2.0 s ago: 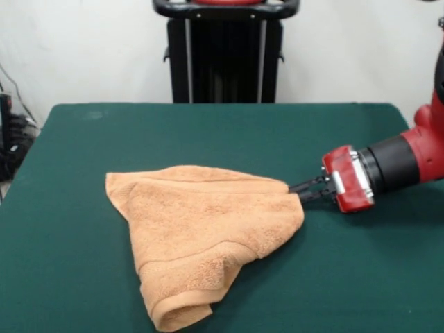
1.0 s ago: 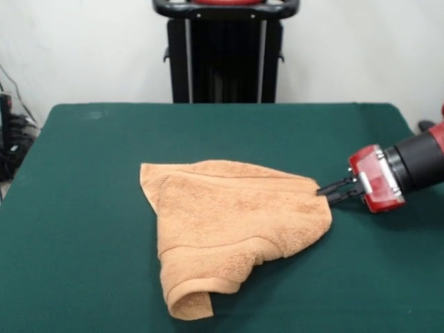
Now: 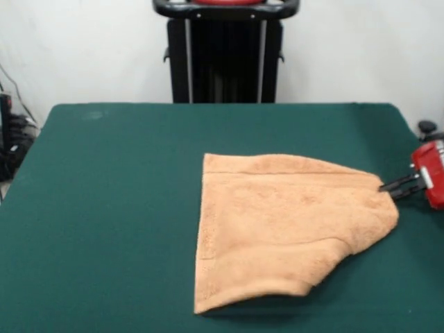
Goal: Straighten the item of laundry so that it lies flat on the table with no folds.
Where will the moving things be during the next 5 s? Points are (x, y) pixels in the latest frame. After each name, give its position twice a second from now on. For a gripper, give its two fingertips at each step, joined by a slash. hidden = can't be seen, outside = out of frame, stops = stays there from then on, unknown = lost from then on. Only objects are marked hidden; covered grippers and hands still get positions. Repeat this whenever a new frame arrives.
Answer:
orange towel: (282, 223) (330, 214) (338, 212) (337, 212) (333, 213) (262, 234) (202, 240) (195, 240) (195, 240) (193, 239) (191, 238)
gripper: (381, 197)/(381, 197) (425, 189)/(425, 189) (438, 187)/(427, 169) (439, 189)/(424, 172) (437, 192)/(419, 177) (391, 237)/(366, 226) (338, 253)/(310, 246) (336, 249)/(308, 244) (336, 248)/(307, 243) (335, 245)/(306, 241) (335, 240)/(307, 236)

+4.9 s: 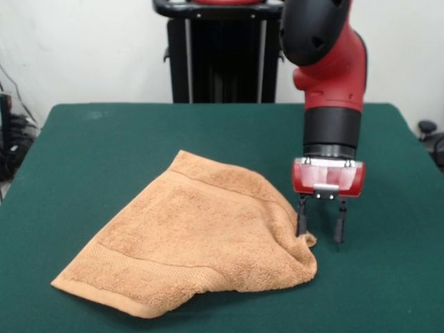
orange towel: (192, 238) (189, 237) (186, 235) (182, 231) (179, 227) (178, 223) (178, 221) (178, 219) stops
gripper: (335, 242)/(307, 238) (332, 235)/(305, 233) (329, 228)/(302, 227) (329, 212)/(303, 212) (324, 195)/(299, 197) (316, 184)/(292, 186) (307, 174)/(284, 176) (297, 163)/(275, 165) (277, 165)/(277, 165) (277, 165)/(277, 165) (271, 157)/(271, 157)

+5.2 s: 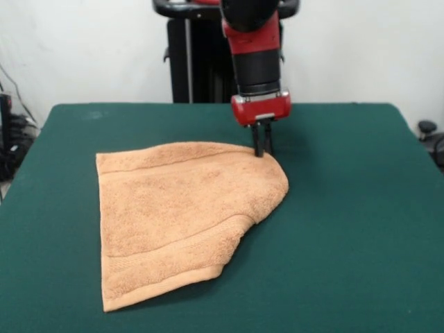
gripper: (265, 154)/(265, 154) (281, 152)/(263, 156) (282, 152)/(261, 156) (282, 154)/(261, 157) (282, 157)/(261, 159) (282, 160)/(261, 160) (282, 168)/(262, 161) stops

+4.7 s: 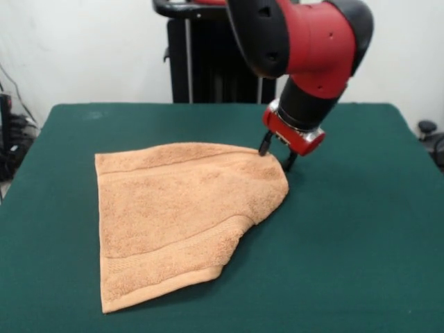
gripper: (280, 170)/(265, 157) (281, 170)/(265, 157) (256, 166)/(239, 153) (234, 138)/(217, 124) (234, 136)/(217, 122) (237, 149)/(219, 135) (274, 182)/(253, 170) (301, 202)/(280, 192) (303, 205)/(282, 194) (286, 202)/(267, 186) (295, 175)/(285, 157)

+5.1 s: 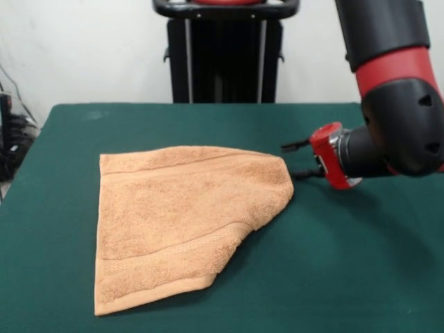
gripper: (293, 173)/(284, 154) (285, 177)/(278, 157) (278, 187)/(272, 166) (278, 187)/(274, 166) (278, 187)/(275, 166) (280, 190)/(277, 168) (283, 195)/(281, 172) (298, 215)/(294, 191) (318, 248)/(308, 222) (325, 285)/(311, 258) (325, 289)/(310, 262)

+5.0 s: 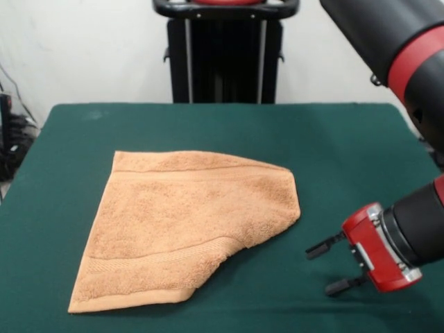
orange towel: (177, 225) (177, 225) (177, 225) (177, 225) (177, 225) (177, 225) (177, 225) (176, 224) (171, 221) (161, 219) (156, 217)
gripper: (325, 290)/(310, 262) (324, 290)/(309, 262) (286, 295)/(274, 265) (240, 289)/(233, 259) (233, 288)/(226, 258) (232, 287)/(224, 257) (220, 281)/(210, 253) (191, 262)/(181, 235) (174, 252)/(163, 227) (154, 262)/(140, 237) (146, 264)/(129, 241)

